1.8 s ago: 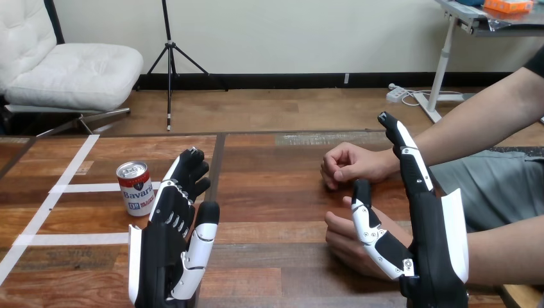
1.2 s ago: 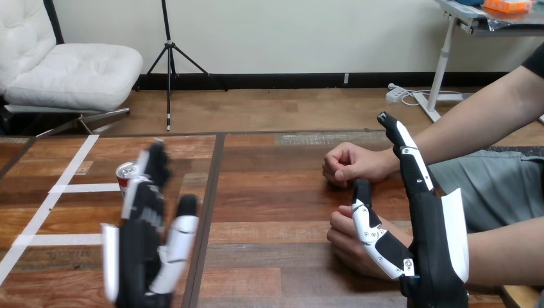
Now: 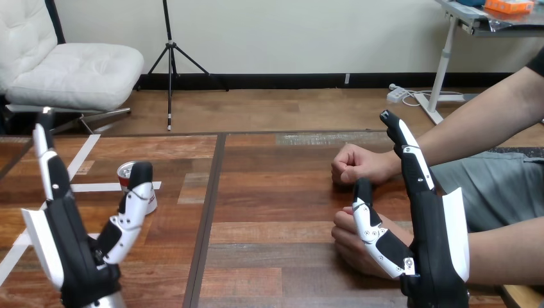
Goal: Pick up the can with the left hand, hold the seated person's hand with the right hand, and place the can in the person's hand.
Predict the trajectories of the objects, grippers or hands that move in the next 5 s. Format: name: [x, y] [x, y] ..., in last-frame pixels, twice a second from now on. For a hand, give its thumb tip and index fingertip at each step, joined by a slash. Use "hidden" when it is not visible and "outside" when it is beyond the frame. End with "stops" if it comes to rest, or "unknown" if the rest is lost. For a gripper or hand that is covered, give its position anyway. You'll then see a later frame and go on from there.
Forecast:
left robot hand: [143, 164]/[47, 111] [148, 162]/[50, 109] [154, 160]/[54, 107] [172, 163]/[75, 109] [180, 165]/[89, 113] [186, 168]/[98, 117] [191, 170]/[108, 121] [189, 172]/[104, 122] [183, 173]/[102, 127] [178, 174]/[100, 133] [176, 173]/[102, 135]
right robot hand: [363, 180]/[384, 112] [362, 181]/[383, 113] [361, 181]/[381, 113] [360, 181]/[380, 113] [360, 181]/[379, 114] [359, 181]/[377, 115] [359, 181]/[376, 117] [360, 181]/[376, 117] [359, 181]/[374, 118] stops

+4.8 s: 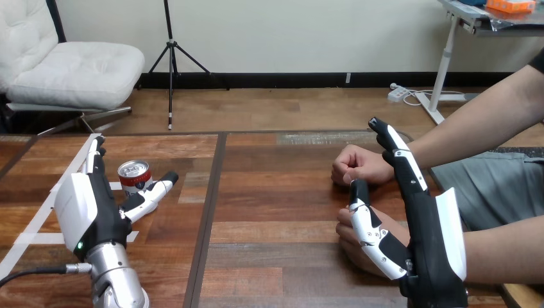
red and white Bavaria can: [137, 188] [138, 188] [139, 187] [140, 187] [143, 186] [146, 185] [147, 185] [150, 186] stops
left robot hand: [174, 174]/[99, 136] [178, 170]/[106, 134] [181, 166]/[113, 132] [185, 163]/[119, 130] [189, 163]/[124, 130] [193, 164]/[128, 130] [191, 168]/[131, 134] [185, 171]/[136, 138] [180, 171]/[144, 142] [179, 168]/[150, 145] [178, 168]/[150, 145]
right robot hand: [358, 181]/[371, 120] [359, 181]/[372, 121] [361, 181]/[373, 121] [362, 181]/[373, 121] [364, 180]/[375, 120] [365, 179]/[376, 119] [364, 183]/[375, 123] [363, 184]/[373, 125] [364, 183]/[372, 124] [366, 183]/[374, 123] [369, 182]/[377, 123]

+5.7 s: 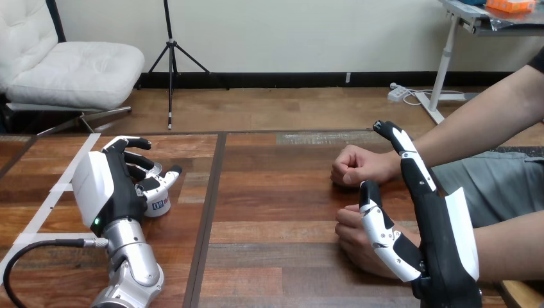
left robot hand: [178, 168]/[150, 145] [179, 164]/[150, 140] [181, 160]/[150, 135] [185, 161]/[148, 130] [189, 162]/[142, 124] [191, 163]/[131, 118] [189, 169]/[118, 122] [189, 181]/[127, 135] [191, 188]/[137, 144] [194, 191]/[146, 148] [194, 186]/[145, 143]

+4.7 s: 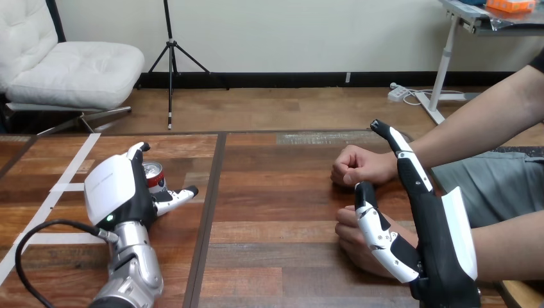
red and white Bavaria can: [152, 189] [152, 189] [152, 189] [152, 189] [152, 189] [154, 190] [158, 194] [164, 198] [166, 199] stops
left robot hand: [196, 189]/[148, 145] [193, 185]/[144, 142] [191, 187]/[143, 145] [190, 189]/[140, 148] [188, 189]/[138, 150] [185, 188]/[142, 153] [181, 190]/[147, 156] [184, 189]/[152, 158] [187, 189]/[155, 159] stops
right robot hand: [364, 185]/[373, 123] [366, 184]/[374, 123] [366, 185]/[377, 123] [365, 186]/[373, 126] [364, 188]/[370, 129] [363, 190]/[368, 131] stops

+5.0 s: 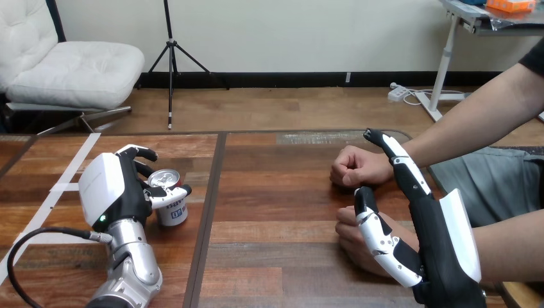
red and white Bavaria can: [168, 197] [173, 191] [174, 186] [180, 180] [193, 172] [202, 174] [207, 185] [208, 186] stops
left robot hand: [189, 188]/[156, 157] [191, 181]/[155, 153] [191, 176]/[154, 150] [196, 170]/[158, 145] [208, 162]/[170, 134] [217, 166]/[179, 137] [221, 177]/[184, 147] [222, 179]/[186, 149] [224, 180]/[187, 151] [225, 180]/[189, 151] [227, 177]/[190, 147]
right robot hand: [363, 189]/[366, 133] [362, 190]/[367, 133] [358, 192]/[367, 133] [348, 203]/[364, 136] [350, 256]/[362, 158] [393, 281]/[391, 178] [416, 293]/[400, 197] [423, 292]/[402, 204] [430, 291]/[405, 212] [434, 289]/[407, 218] [432, 288]/[409, 224]

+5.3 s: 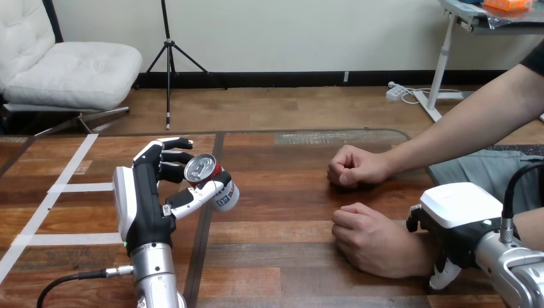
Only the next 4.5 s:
right robot hand: [431, 287]/[411, 227] [430, 285]/[412, 227] [429, 283]/[413, 227] [429, 281]/[414, 226] [430, 280]/[415, 227] [429, 279]/[414, 228] [428, 279]/[415, 228] [427, 278]/[416, 227] stops

